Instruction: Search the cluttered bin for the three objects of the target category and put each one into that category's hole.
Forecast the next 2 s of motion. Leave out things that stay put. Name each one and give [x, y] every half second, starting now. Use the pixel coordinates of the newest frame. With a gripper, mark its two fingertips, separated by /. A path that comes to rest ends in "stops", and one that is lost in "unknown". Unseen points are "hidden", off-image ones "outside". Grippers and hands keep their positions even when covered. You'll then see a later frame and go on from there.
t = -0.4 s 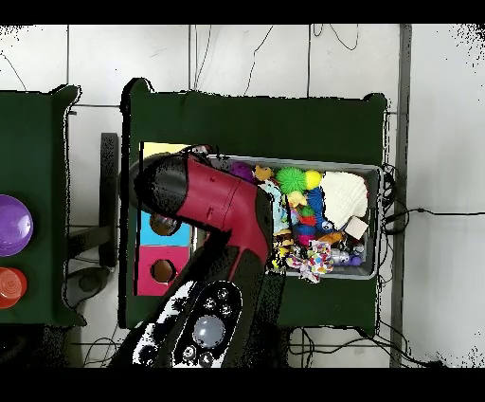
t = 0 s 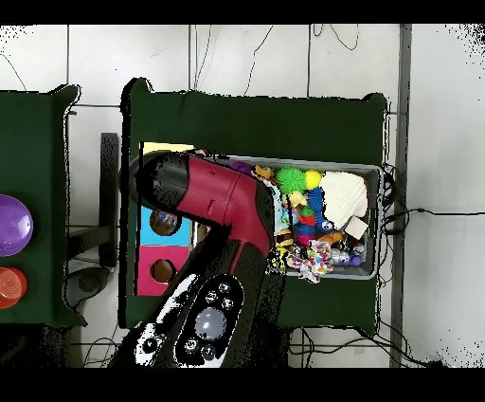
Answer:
gripper: [215, 173]/[215, 173] [245, 158]/[245, 158] [300, 152]/[300, 152] [301, 145]/[301, 145] [256, 140]/[256, 140]

